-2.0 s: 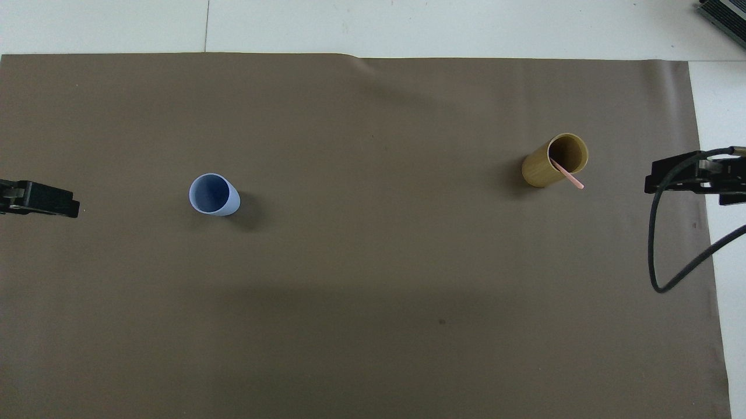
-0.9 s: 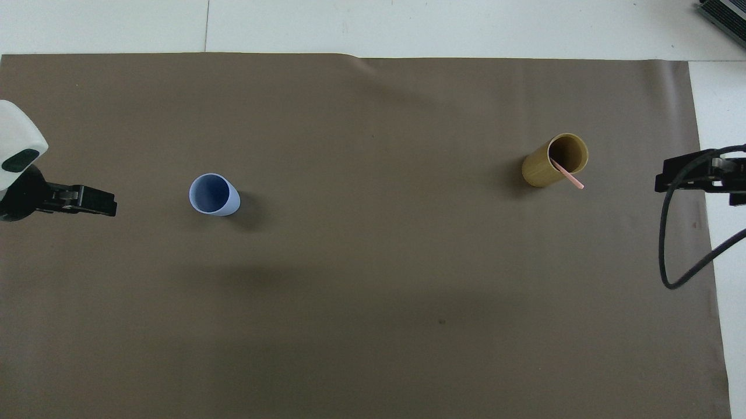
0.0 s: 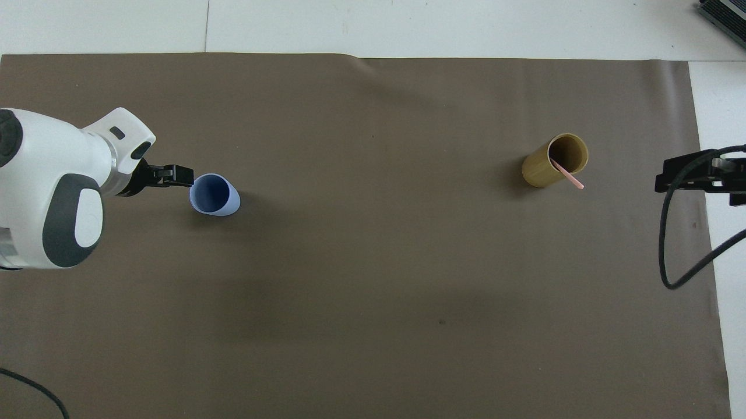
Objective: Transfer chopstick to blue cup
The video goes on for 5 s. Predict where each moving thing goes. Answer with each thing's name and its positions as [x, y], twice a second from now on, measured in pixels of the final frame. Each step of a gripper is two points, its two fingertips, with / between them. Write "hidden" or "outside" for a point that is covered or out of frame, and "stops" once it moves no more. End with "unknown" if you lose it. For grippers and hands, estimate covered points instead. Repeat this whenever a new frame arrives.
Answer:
blue cup: [214, 194] [214, 194] [212, 189] [215, 172] [265, 160] [344, 183] [383, 203] [399, 211] stops
robot's left gripper: [184, 180]/[138, 182] [203, 187]/[160, 190] [199, 195]/[188, 195] [172, 168]/[170, 168] [242, 163]/[239, 163] [330, 185]/[327, 185] [367, 209]/[364, 209] [379, 211]/[377, 211] [388, 199]/[357, 205] [290, 156]/[238, 166] [185, 165]/[130, 168]
robot's right gripper: [731, 196]/[661, 184] [731, 196]/[661, 184] [731, 196]/[661, 184] [731, 196]/[661, 184] [731, 196]/[661, 184] [731, 196]/[661, 184] [730, 198]/[660, 186] [703, 178]/[636, 172] [642, 166]/[586, 167] [603, 181]/[561, 185] [585, 189]/[572, 191]

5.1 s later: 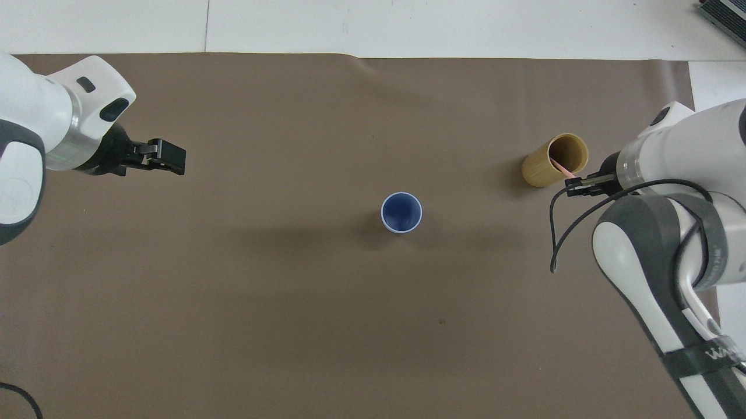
pink chopstick: [565, 173] [570, 161] [588, 167] [525, 189] [447, 209] [421, 213] [414, 215] [418, 224] stops
robot's left gripper: [173, 168]/[118, 169] [92, 180]/[33, 180] [59, 200]/outside [47, 215]/outside stops
robot's right gripper: [582, 189]/[574, 190] [592, 178]/[588, 179] [643, 187]/[637, 187] [556, 213]/[550, 212] [452, 233]/[446, 231] [424, 233]/[419, 231] [417, 219]/[410, 216] [438, 218]/[404, 200] [547, 174]/[494, 157] [669, 174]/[607, 165] [707, 201]/[636, 194]

